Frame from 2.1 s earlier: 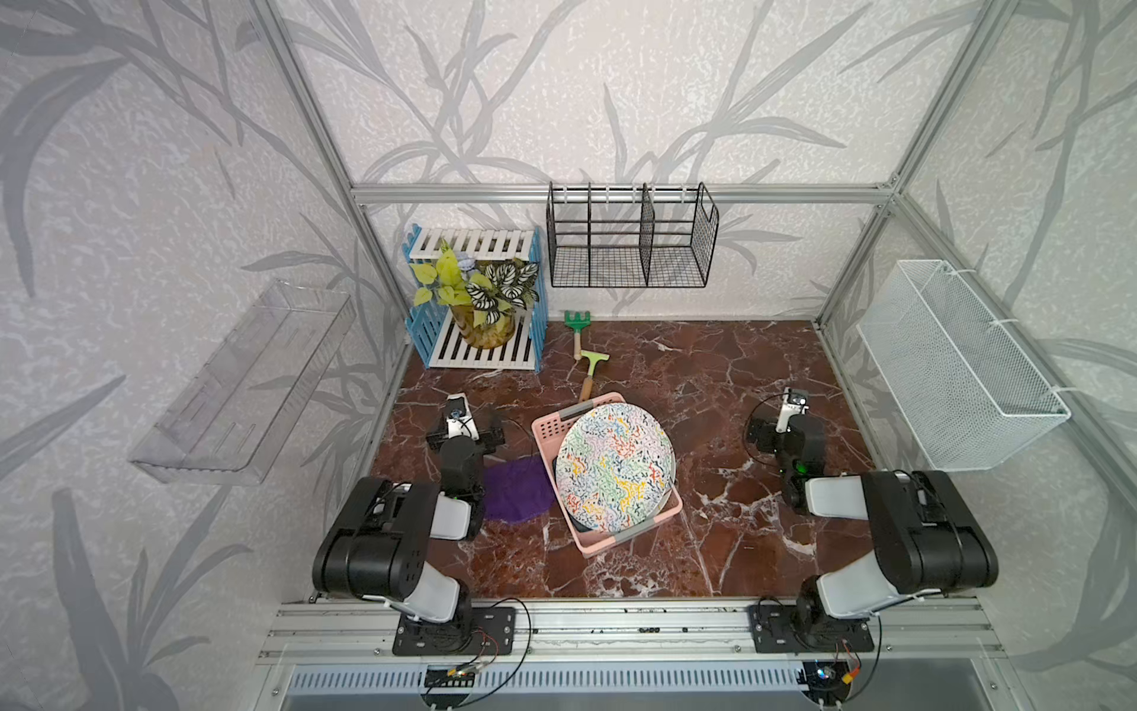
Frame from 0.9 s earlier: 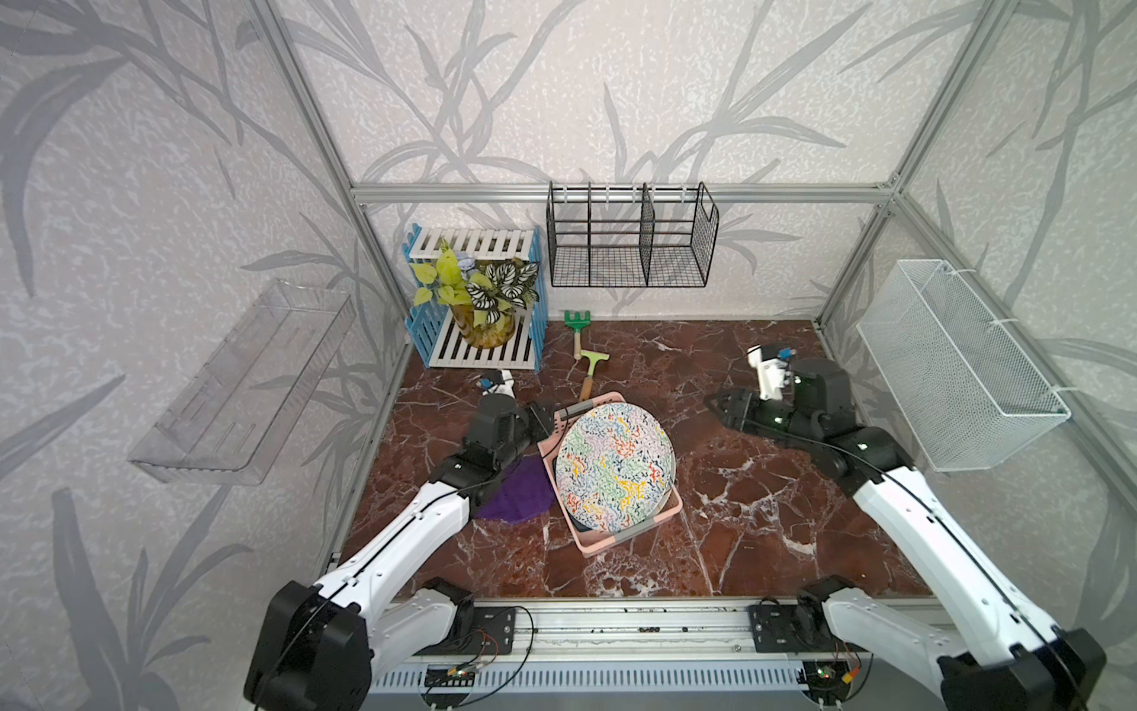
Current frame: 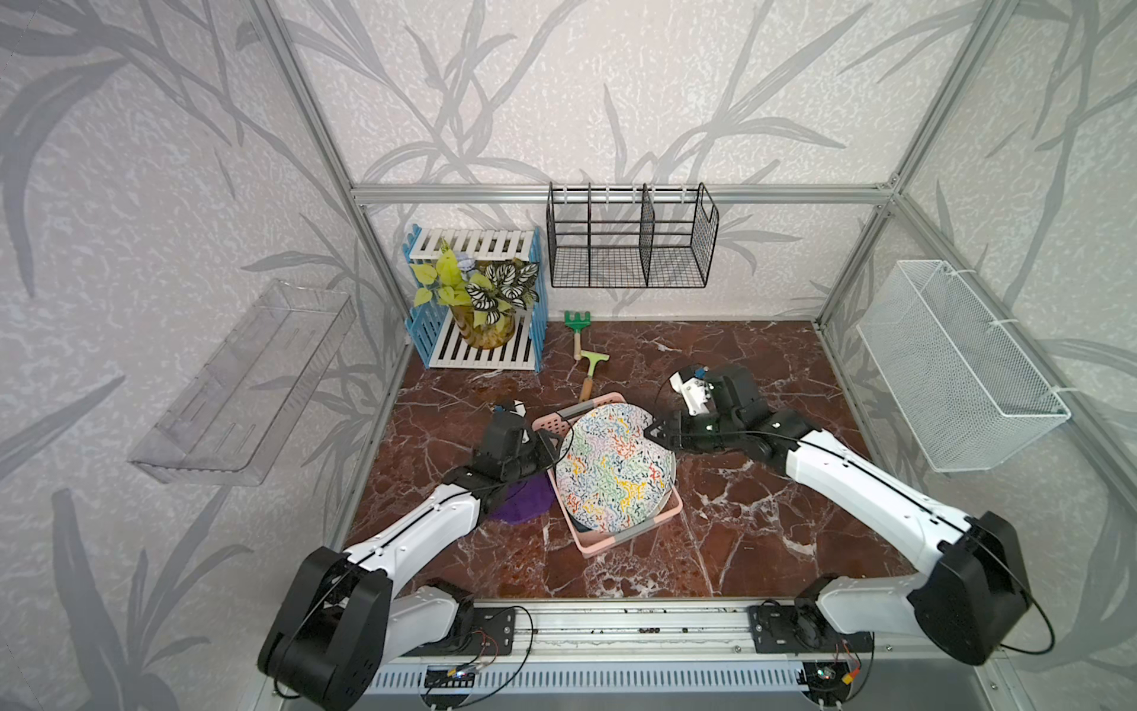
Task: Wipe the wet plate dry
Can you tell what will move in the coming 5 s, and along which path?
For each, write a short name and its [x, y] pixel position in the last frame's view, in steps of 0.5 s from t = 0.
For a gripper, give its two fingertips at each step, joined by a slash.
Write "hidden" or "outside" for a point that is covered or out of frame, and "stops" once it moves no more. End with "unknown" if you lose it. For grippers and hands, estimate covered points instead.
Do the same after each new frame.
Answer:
round plate with colorful squiggles: [615, 466] [615, 465] [611, 462] [617, 440] [637, 415] [635, 419] [629, 411] [626, 401] [619, 399] [607, 415] [606, 416]
purple cloth: [515, 489] [515, 489] [515, 489] [515, 489] [518, 490] [541, 451] [596, 421] [620, 426] [585, 397] [616, 379] [628, 368]
left gripper: [544, 437]/[561, 450] [541, 436]/[559, 450] [538, 442]/[555, 455] [520, 446]/[538, 463] [516, 467]/[530, 480] [538, 442]/[543, 447] [589, 419]/[593, 425] [620, 426]/[622, 433] [581, 399]/[585, 406] [610, 383]/[613, 390] [621, 372]/[625, 379]
right gripper: [643, 430]/[654, 443] [657, 424]/[667, 434] [638, 437]/[646, 445] [639, 429]/[646, 434] [659, 410]/[664, 416] [658, 413]/[663, 419] [653, 408]/[658, 414] [651, 400]/[656, 406] [648, 397]/[653, 403] [636, 411]/[641, 416] [637, 411]/[642, 416]

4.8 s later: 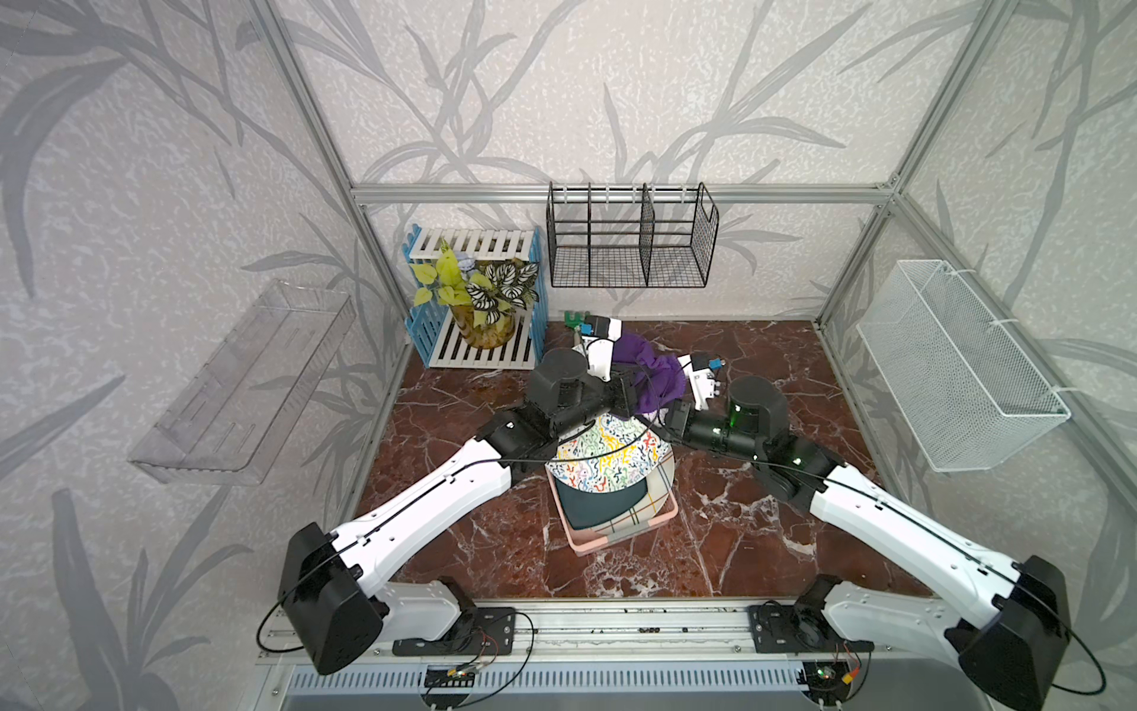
round plate with colorful squiggles: [606, 419] [607, 410] [643, 369] [693, 326] [669, 316] [636, 316] [629, 298] [654, 281] [699, 269] [684, 294] [639, 346]
purple cloth: [650, 371] [594, 364] [586, 361] [574, 359] [577, 331] hidden hidden hidden [645, 357] [622, 352] [582, 330]
left gripper: [643, 377]/[647, 384] [588, 364]/[592, 371] [582, 361]/[586, 368] [560, 347]/[563, 353] [566, 307]/[570, 312] [570, 304]/[575, 309] [597, 315]/[602, 320] [622, 317]/[627, 322] [631, 343]/[635, 349] [616, 347]/[620, 353] [582, 326]/[585, 333]
right gripper: [636, 414]/[641, 419] [638, 406]/[643, 412] [670, 371]/[675, 377] [723, 340]/[728, 347] [705, 332]/[710, 339] [677, 331]/[683, 338] [674, 317]/[679, 324] [693, 305]/[698, 312] [729, 294]/[733, 303] [714, 314]/[719, 322] [670, 357]/[676, 364]

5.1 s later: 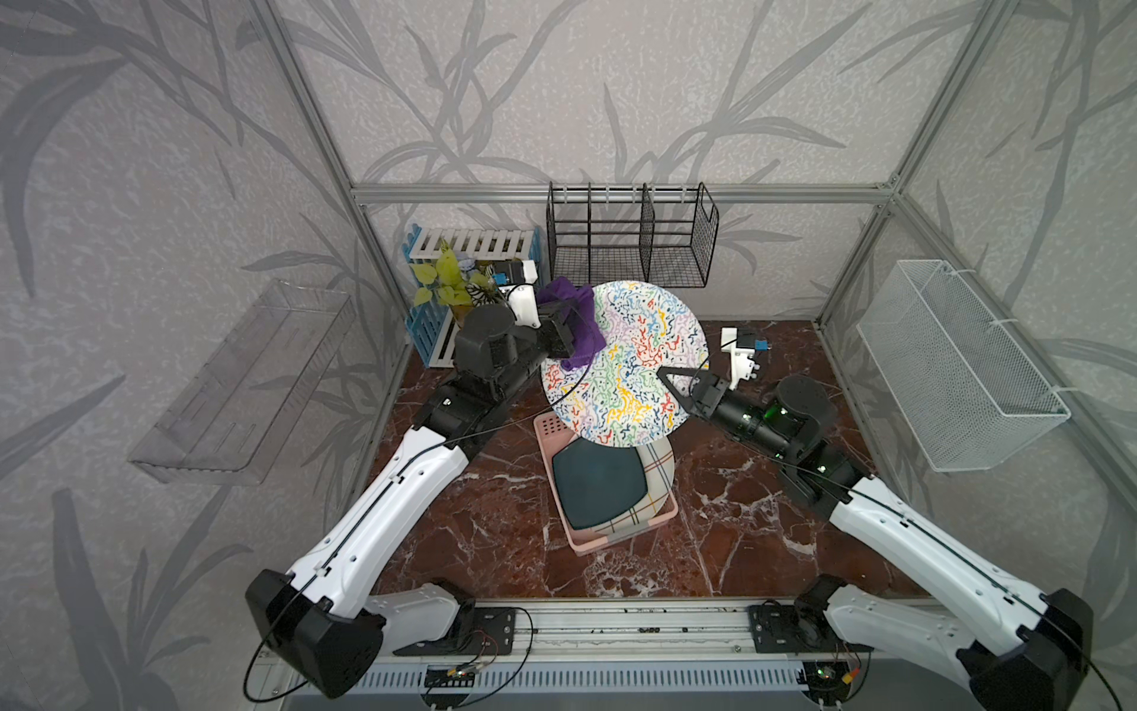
round plate with colorful squiggles: [625, 363] [640, 361] [627, 391] [646, 369] [663, 345] [716, 288] [657, 267] [650, 281] [740, 326] [753, 417] [717, 408]
purple cloth: [570, 320] [608, 350] [677, 359] [636, 376] [599, 345] [586, 322] [656, 348] hidden [578, 341] [556, 381] [556, 387]
left gripper: [570, 316]/[574, 324] [611, 348]/[615, 355] [677, 357]/[679, 364] [638, 375]/[641, 382] [594, 337]/[598, 343] [570, 299]/[574, 304] [641, 325]/[647, 331] [613, 311]/[618, 316] [569, 318]/[573, 323] [554, 363]/[558, 369] [552, 372]/[556, 377]
right gripper: [657, 370]/[663, 377] [668, 370]/[673, 377] [663, 402]/[668, 407] [675, 375]/[680, 382] [692, 357]/[697, 364] [746, 315]/[751, 322] [695, 293]/[700, 300] [688, 309]/[693, 316] [764, 345]/[770, 352] [769, 427]/[772, 434] [733, 414]/[738, 422]

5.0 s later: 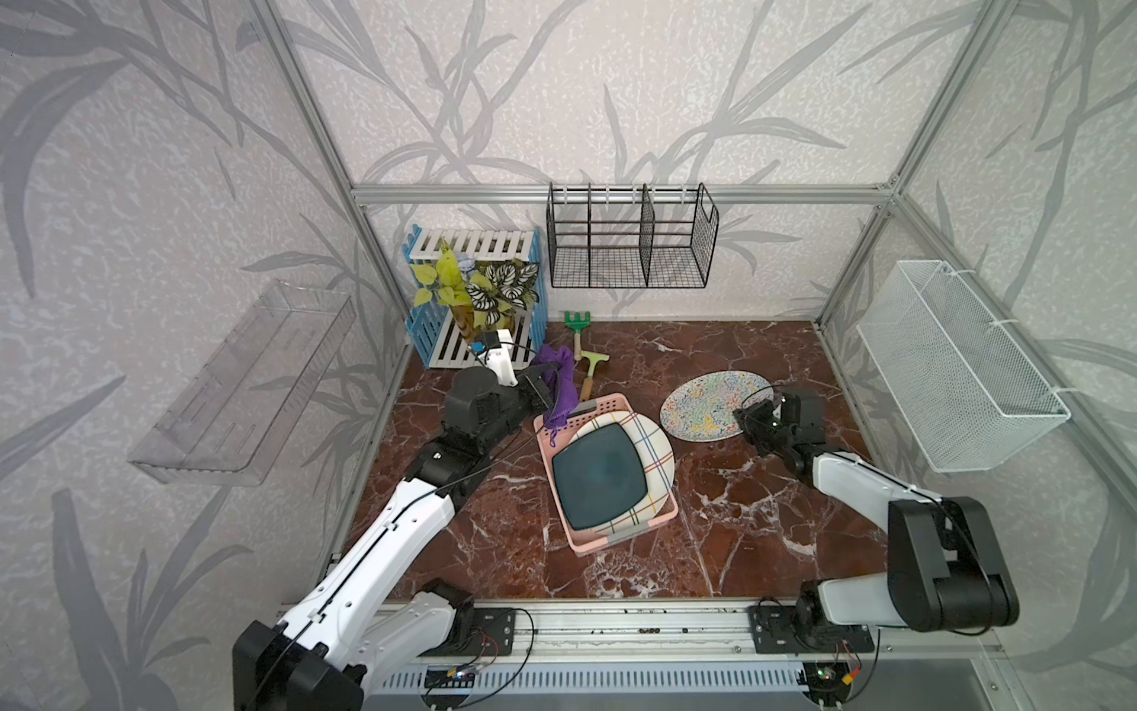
round plate with colorful squiggles: [718, 407] [710, 421] stops
purple cloth: [556, 387] [542, 402] [523, 430] [534, 465] [540, 465] [557, 434] [601, 423] [616, 415] [588, 382] [623, 386] [612, 387]
dark teal square plate: [599, 475] [599, 475] [599, 475] [599, 475] [599, 464] [599, 428] [613, 405] [618, 398] [604, 403] [609, 411] [623, 397]
left gripper: [552, 371]/[556, 377] [540, 390]/[544, 396] [526, 422]/[531, 427] [534, 449]/[538, 455] [540, 449]/[543, 454] [555, 425]/[559, 432] [601, 419]/[603, 426] [614, 411]/[617, 418] [583, 375]/[586, 382] [620, 377]/[623, 384] [610, 382]/[614, 389]
right gripper: [734, 412]/[739, 419] [727, 423]/[736, 433] [714, 423]/[726, 436] [640, 447]/[649, 455] [608, 454]/[615, 458] [612, 422]/[617, 427] [630, 400]/[635, 406] [638, 395]/[643, 400] [624, 402]/[629, 407] [632, 409]/[638, 414] [641, 396]/[646, 401]

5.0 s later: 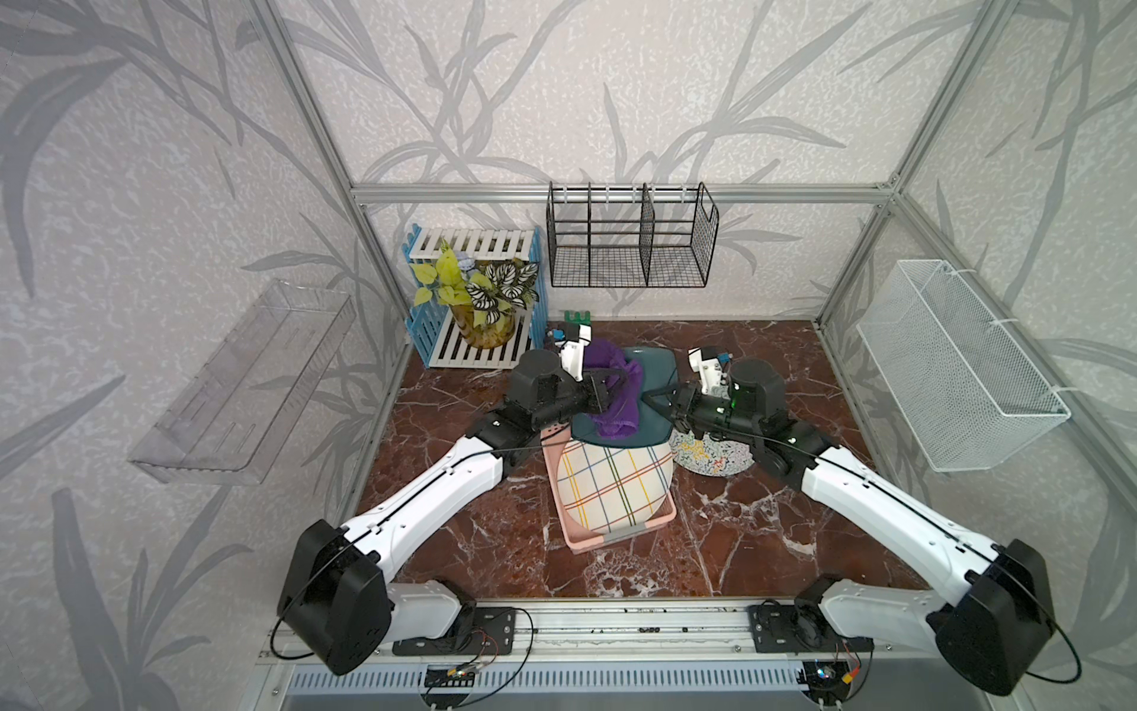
purple cloth: [611, 387] [599, 386] [623, 375] [640, 355] [630, 357] [620, 359] [654, 387] [655, 371] [647, 359] [598, 352] [581, 341]
dark teal square plate: [624, 396] [674, 339] [661, 321] [659, 300] [664, 316] [670, 332] [661, 350] [640, 367] [624, 382] [638, 365] [670, 327]
left gripper: [609, 382]/[613, 389] [592, 367]/[595, 373] [607, 358]/[610, 363] [616, 341]/[620, 347] [616, 350]/[620, 356] [616, 358]/[620, 365] [659, 386]/[661, 393] [659, 371]/[662, 378] [650, 360]/[653, 368] [593, 344]/[597, 351] [570, 316]/[574, 322]
right gripper: [641, 395]/[647, 400] [692, 346]/[697, 353] [680, 329]/[686, 336] [679, 311]/[684, 318] [681, 326]/[686, 333] [683, 340]/[688, 347] [675, 357]/[680, 364] [658, 372]/[664, 378] [644, 385]/[650, 391] [655, 367]/[661, 373] [689, 336]/[695, 343]

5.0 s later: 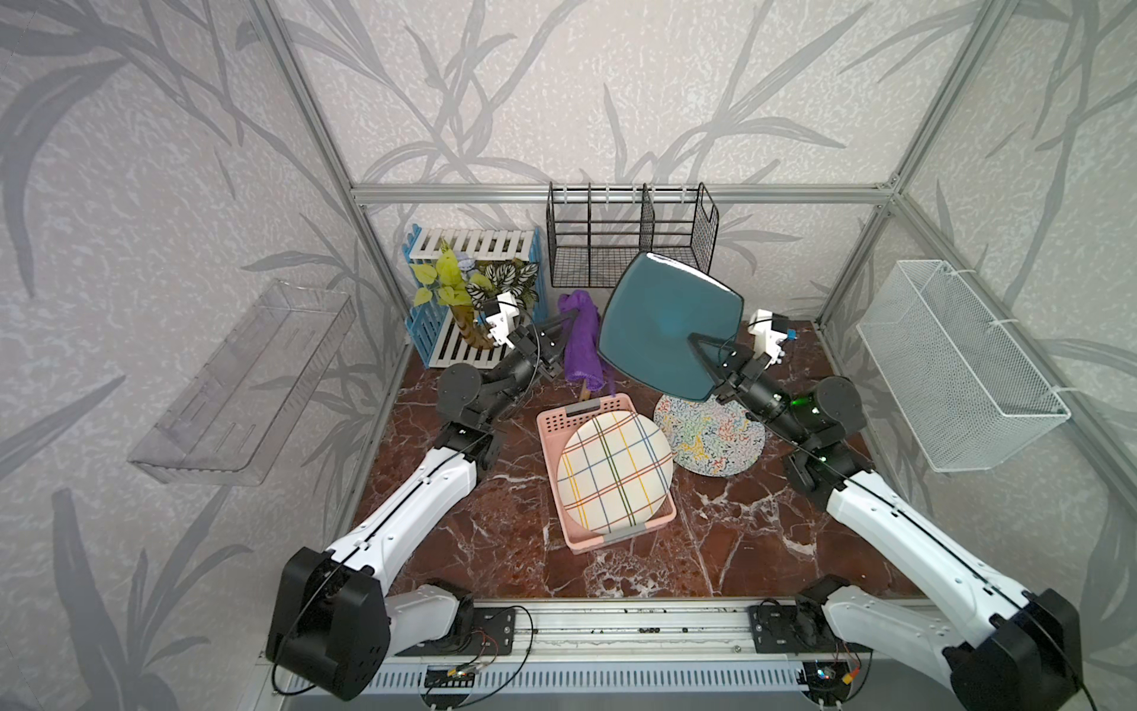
purple cloth: [581, 341] [631, 364] hidden [581, 338] [570, 363] [569, 367] [568, 370] [560, 380] [526, 425] [535, 476] [537, 475]
dark teal square plate: [670, 327] [634, 302] [624, 320] [716, 299] [762, 395] [735, 406] [712, 416] [705, 423] stops
left gripper: [570, 316]/[574, 322] [606, 336]/[609, 341] [581, 324]/[585, 329] [568, 311]/[572, 316] [565, 334]/[568, 340] [566, 340]/[570, 345] [566, 346]/[570, 351] [560, 357]/[563, 363] [526, 412]/[531, 418] [535, 462]/[538, 467] [537, 460]/[540, 466]
right gripper: [689, 336]/[695, 343] [656, 311]/[661, 318] [645, 329]/[650, 336] [730, 311]/[736, 318] [771, 403]/[776, 411] [745, 412]/[751, 419] [723, 420]/[729, 427] [723, 430]/[732, 441] [734, 389]/[744, 407] [650, 428]/[661, 441] [631, 430]/[638, 437]

